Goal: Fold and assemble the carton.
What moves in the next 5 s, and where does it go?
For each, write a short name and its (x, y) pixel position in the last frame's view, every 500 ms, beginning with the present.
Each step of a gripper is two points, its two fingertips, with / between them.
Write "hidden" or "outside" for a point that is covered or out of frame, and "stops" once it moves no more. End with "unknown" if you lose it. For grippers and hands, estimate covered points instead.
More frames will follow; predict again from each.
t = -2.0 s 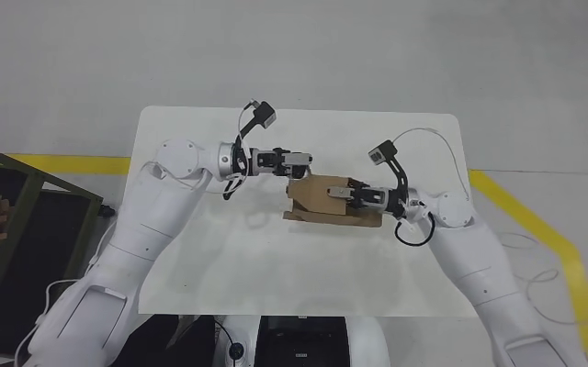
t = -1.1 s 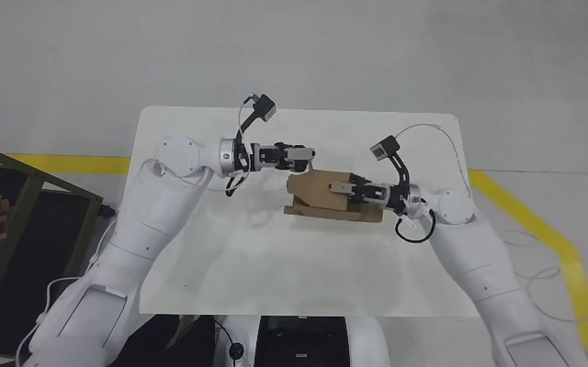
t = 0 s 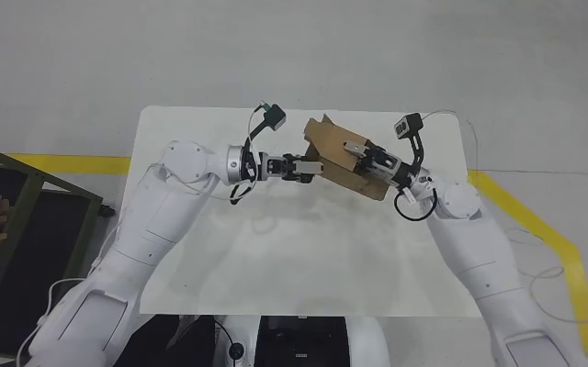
brown cardboard carton: (345, 158) (337, 154) (337, 155) (345, 163) (350, 170) stops
robot's left gripper: (314, 169)/(322, 168) (313, 169)/(321, 165) (311, 167)/(318, 163) (286, 151)/(291, 149) (272, 140)/(282, 157) (271, 137)/(282, 156) (268, 112)/(285, 152) (278, 132)/(291, 180) (279, 145)/(282, 205) (281, 148)/(283, 207) (291, 165)/(288, 223)
robot's right gripper: (344, 143)/(344, 143) (335, 143)/(335, 143) (337, 143)/(337, 143) (348, 148)/(348, 148) (353, 156)/(353, 156) stops

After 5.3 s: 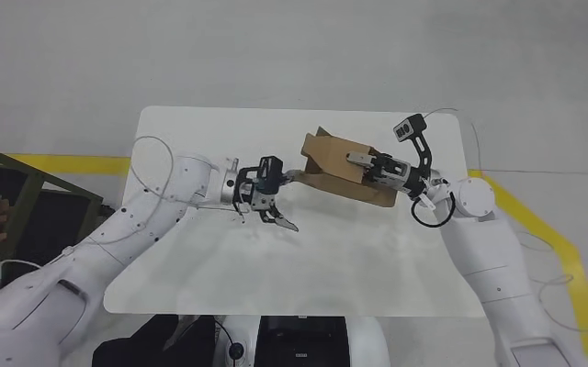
brown cardboard carton: (345, 169) (338, 172) (337, 174) (336, 175) (342, 167) (334, 173) (327, 179) (329, 178) (331, 178) (326, 188) (322, 189)
robot's left gripper: (305, 173)/(296, 233) (313, 173)/(298, 234) (314, 170)/(297, 231) (317, 167)/(299, 228) (305, 152)/(295, 213) (297, 128)/(298, 189) (298, 124)/(303, 182) (302, 129)/(304, 188) (292, 126)/(296, 185) (279, 107)/(294, 155) (279, 110)/(294, 155)
robot's right gripper: (347, 155)/(347, 155) (339, 160)/(339, 160) (336, 164)/(336, 164) (332, 169)/(332, 169) (344, 157)/(344, 158) (337, 161)/(336, 161) (325, 172)/(325, 172) (325, 171)/(325, 172) (338, 163)/(337, 163) (320, 185)/(320, 185) (319, 185)/(319, 185)

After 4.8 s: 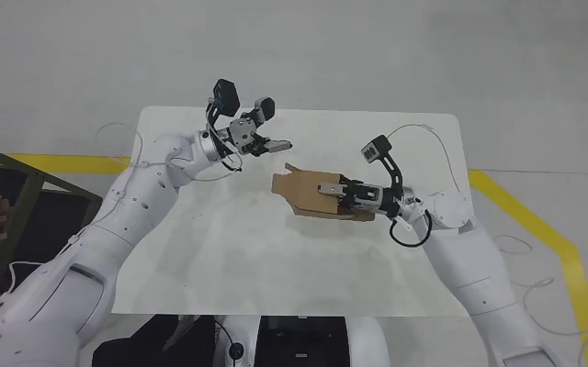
brown cardboard carton: (320, 194) (326, 185) (327, 182) (324, 185) (334, 176) (334, 174) (328, 178) (334, 180) stops
robot's left gripper: (274, 103)/(291, 148) (283, 115)/(296, 161) (293, 123)/(304, 172) (298, 122)/(308, 171) (285, 115)/(297, 164) (273, 108)/(286, 163) (284, 114)/(298, 166) (281, 118)/(295, 168) (285, 123)/(297, 171) (289, 126)/(300, 173) (297, 131)/(307, 177)
robot's right gripper: (318, 187)/(318, 187) (329, 173)/(328, 173) (327, 173)/(327, 173) (325, 176)/(324, 176) (336, 166)/(336, 166) (335, 163)/(335, 164) (327, 167)/(327, 167) stops

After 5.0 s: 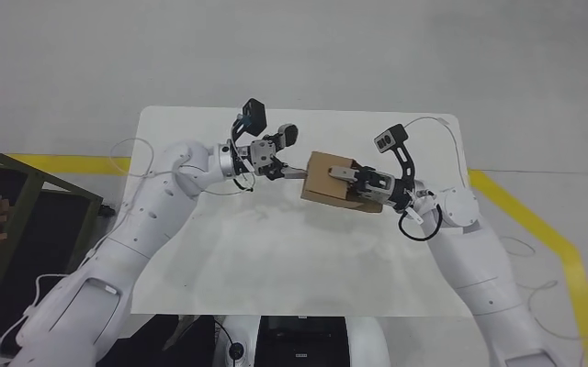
brown cardboard carton: (335, 182) (332, 183) (334, 184) (324, 194) (313, 200) stops
robot's left gripper: (297, 131)/(307, 177) (303, 131)/(312, 179) (278, 118)/(291, 163) (250, 124)/(267, 171) (231, 131)/(250, 178) (233, 133)/(250, 183) (247, 148)/(259, 201) (278, 176)/(276, 231) (281, 176)/(278, 230) (289, 173)/(289, 224) (295, 175)/(293, 224)
robot's right gripper: (329, 170)/(328, 170) (325, 171)/(325, 171) (328, 171)/(328, 171) (312, 184)/(312, 184) (301, 192)/(301, 193) (316, 179)/(315, 194) (346, 180)/(334, 191) (364, 190)/(348, 195) stops

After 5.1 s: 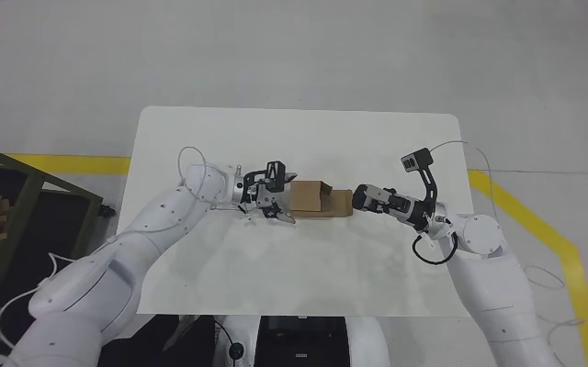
robot's right gripper: (368, 189)/(351, 193) (351, 190)/(347, 193) (344, 197)/(344, 197) (333, 211)/(333, 211) (329, 208)/(330, 208) (317, 211)/(317, 211) (319, 205)/(319, 205) (331, 200)/(331, 200) (320, 201)/(320, 201) (313, 205)/(313, 205) (311, 203)/(311, 203)

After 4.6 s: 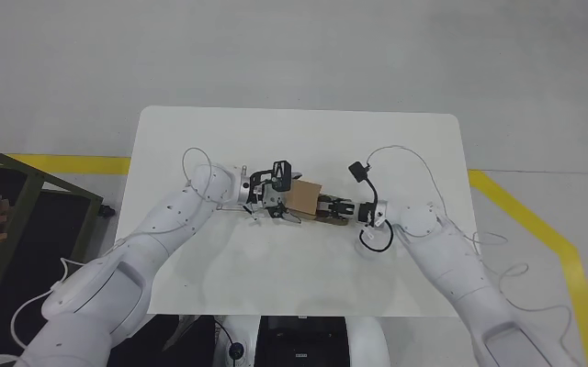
robot's right gripper: (314, 205)/(314, 205) (310, 203)/(310, 203) (305, 203)/(305, 203) (311, 202)/(311, 203) (330, 201)/(330, 201) (343, 209)/(353, 214) (341, 209)/(352, 215) (341, 210)/(349, 214) (340, 211)/(346, 215) (337, 214)/(339, 216) (334, 210)/(334, 210)

